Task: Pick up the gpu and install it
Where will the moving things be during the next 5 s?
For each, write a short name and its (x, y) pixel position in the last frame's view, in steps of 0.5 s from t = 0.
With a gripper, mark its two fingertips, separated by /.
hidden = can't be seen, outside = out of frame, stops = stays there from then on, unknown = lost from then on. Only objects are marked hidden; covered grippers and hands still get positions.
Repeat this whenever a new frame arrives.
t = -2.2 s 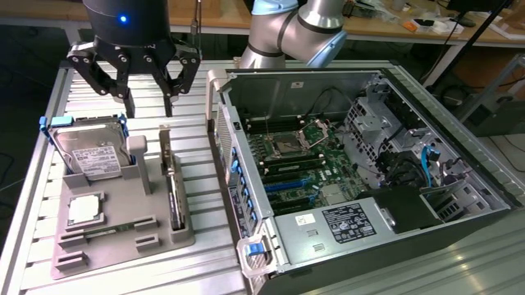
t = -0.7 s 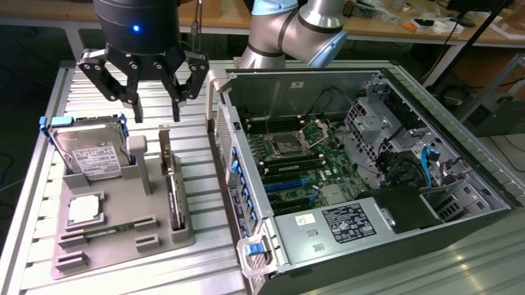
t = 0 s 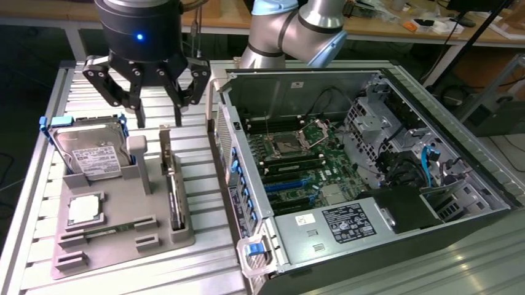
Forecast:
black two-finger gripper: (142, 127)/(179, 126) (143, 129)/(179, 128) (144, 131)/(180, 130) (144, 133)/(180, 131) (145, 135)/(181, 133) (146, 137)/(182, 135) (147, 139)/(182, 137) (147, 141)/(183, 139) (148, 143)/(184, 142) (150, 148)/(185, 145) (151, 150)/(186, 148)

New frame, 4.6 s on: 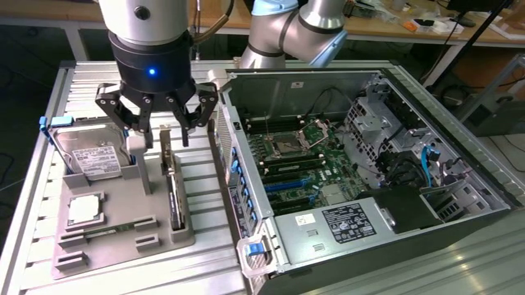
black two-finger gripper: (150, 148)/(185, 146) (151, 151)/(186, 149) (153, 156)/(188, 154) (155, 165)/(191, 162) (157, 172)/(191, 170) (156, 175)/(191, 173) (156, 177)/(190, 174) (155, 178)/(189, 176) (155, 180)/(189, 177) stops

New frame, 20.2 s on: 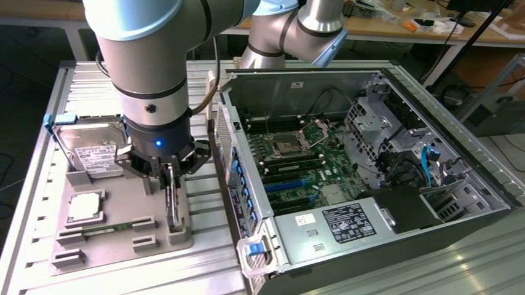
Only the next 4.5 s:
graphics card: (171, 178) (170, 177) (170, 177) (170, 176) (170, 175) (170, 173) (170, 172) (170, 170) (169, 168) (169, 166)
black two-finger gripper: (164, 188)/(178, 187) (164, 188)/(178, 187) (164, 188)/(177, 186) (163, 188)/(177, 186) (163, 186)/(177, 184) (163, 184)/(178, 182) (163, 182)/(178, 180) (163, 180)/(178, 178) (163, 178)/(177, 176) (162, 176)/(177, 174)

